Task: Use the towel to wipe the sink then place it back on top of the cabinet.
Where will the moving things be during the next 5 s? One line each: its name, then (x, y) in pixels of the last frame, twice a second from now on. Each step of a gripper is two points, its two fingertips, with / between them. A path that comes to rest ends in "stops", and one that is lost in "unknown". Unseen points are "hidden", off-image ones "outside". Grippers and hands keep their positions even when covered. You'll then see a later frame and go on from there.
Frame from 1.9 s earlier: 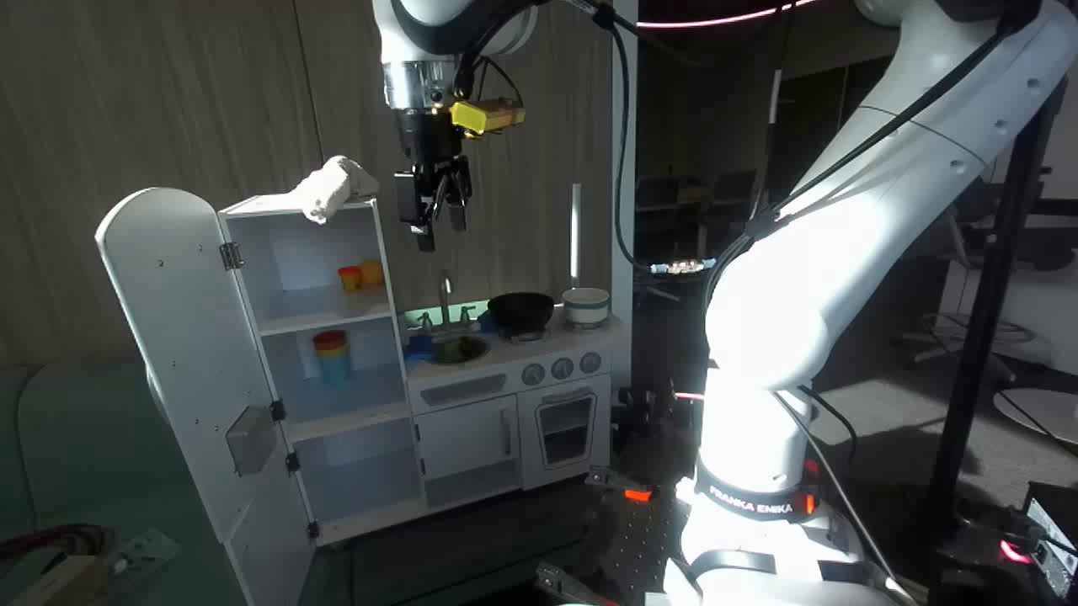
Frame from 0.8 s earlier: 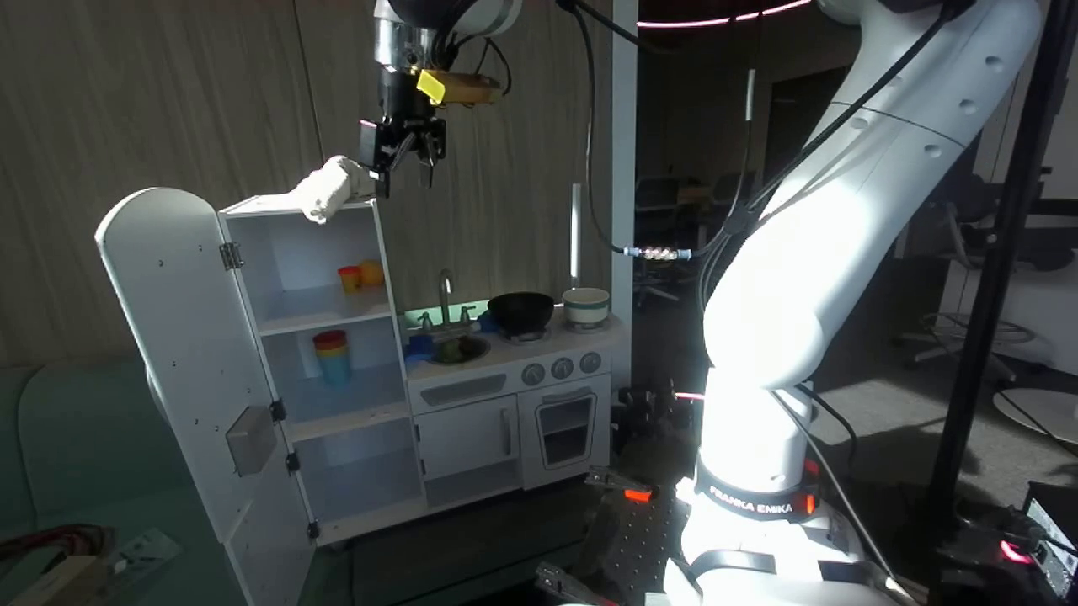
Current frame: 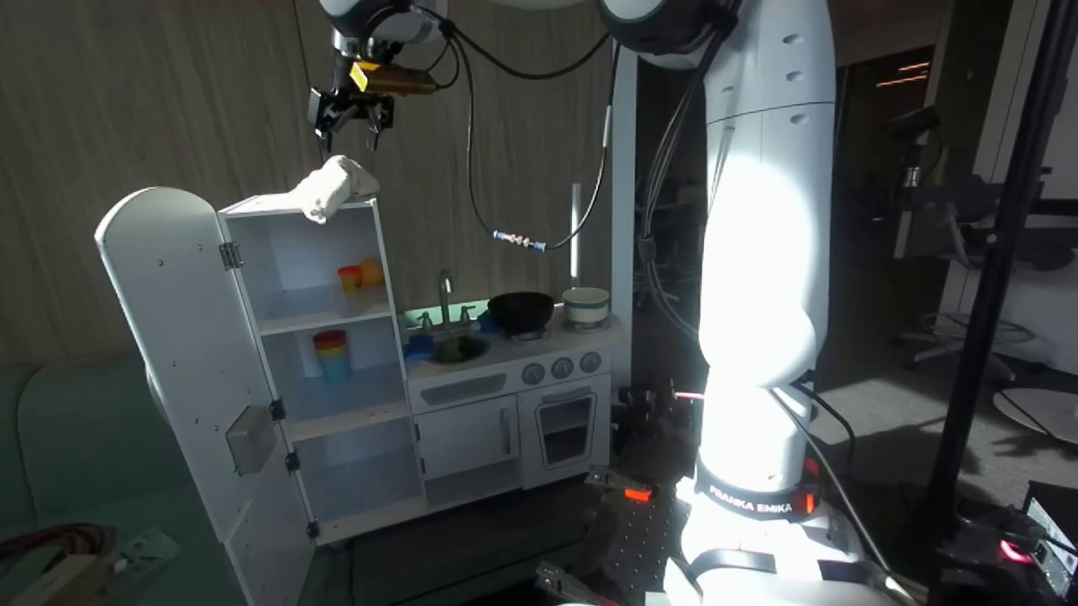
white towel: (334, 185) (334, 185) (323, 190) (304, 189) (323, 144) (347, 101) (399, 131) (444, 199) (488, 273) (481, 297) (477, 302)
gripper: (372, 146)/(330, 149) (359, 172)/(318, 170) (345, 188)/(317, 188) (306, 162)/(301, 162) (310, 111)/(307, 112) (335, 32)/(332, 33) (388, 60)/(385, 60) (424, 163)/(421, 163) (478, 233)/(475, 233) (475, 254)/(472, 254) (470, 263)/(468, 263)

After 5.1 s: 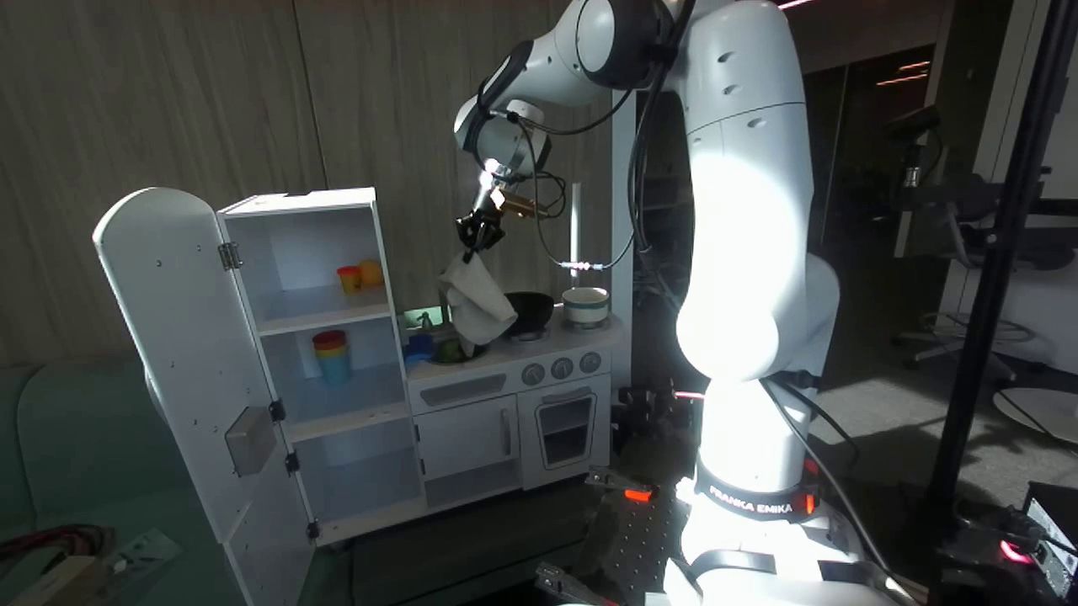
white towel: (477, 303) (473, 335) (472, 345) stops
black bowl: (520, 313) (520, 313) (520, 313) (520, 313) (519, 315) (515, 318) (511, 321) (536, 386) hidden hidden hidden
gripper: (470, 263)/(468, 263) (467, 246)/(451, 243) (465, 242)/(444, 237) (475, 267)/(445, 261) (485, 318)/(455, 319) (479, 334)/(451, 339) (470, 334)/(457, 338) (465, 329)/(462, 329) (464, 328)/(462, 329) (467, 353)/(465, 354) (460, 347)/(458, 347)

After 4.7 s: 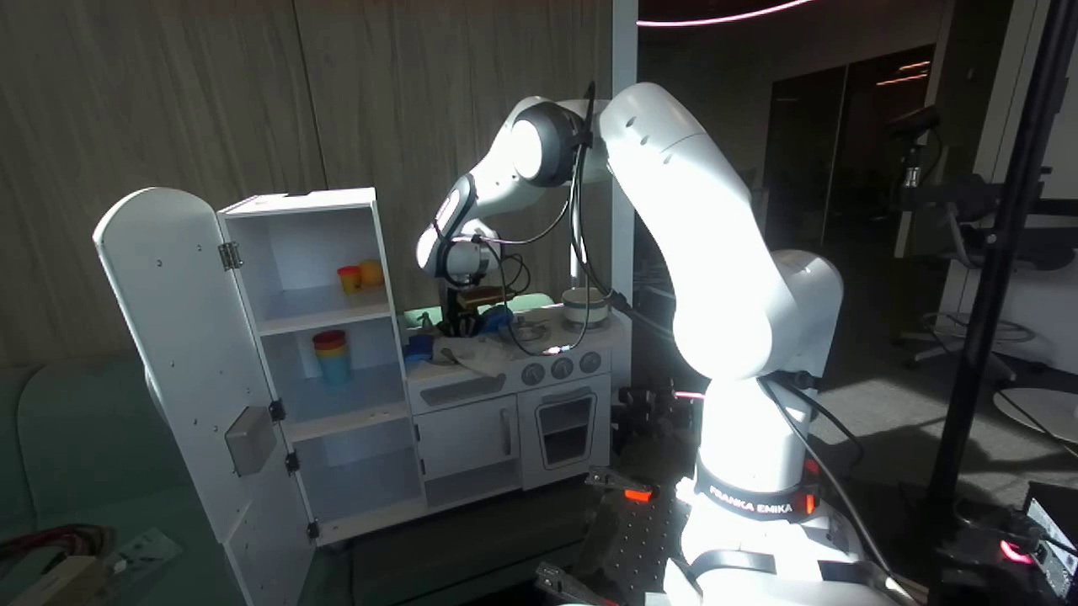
white towel: (473, 352) (473, 352) (472, 351) (467, 348) (463, 345) (447, 326) (422, 263) (397, 216) (371, 189) (352, 181) (342, 183)
gripper: (464, 354)/(461, 355) (460, 339)/(458, 340) (470, 357)/(467, 358) (459, 345)/(457, 346) (452, 340)/(450, 341) (433, 293)/(430, 294) (410, 226)/(407, 227) (399, 149)/(395, 149) (353, 123)/(349, 122) (319, 148)/(315, 148) (323, 148)/(294, 147)

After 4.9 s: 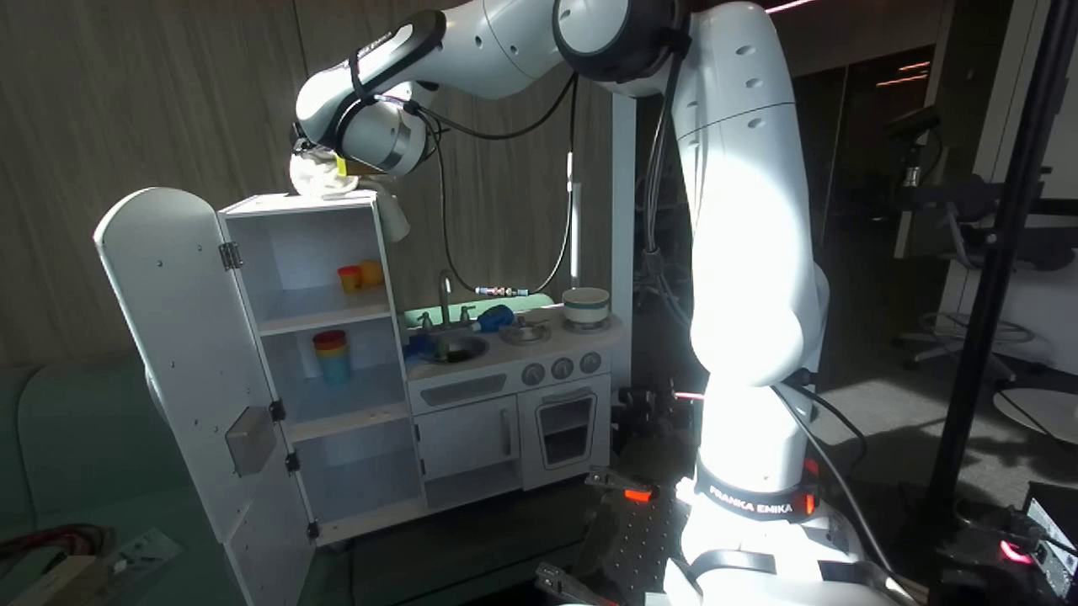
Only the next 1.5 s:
gripper: (318, 150)/(295, 149) (350, 136)/(306, 131) (443, 165)/(403, 156) (515, 247)/(478, 245)

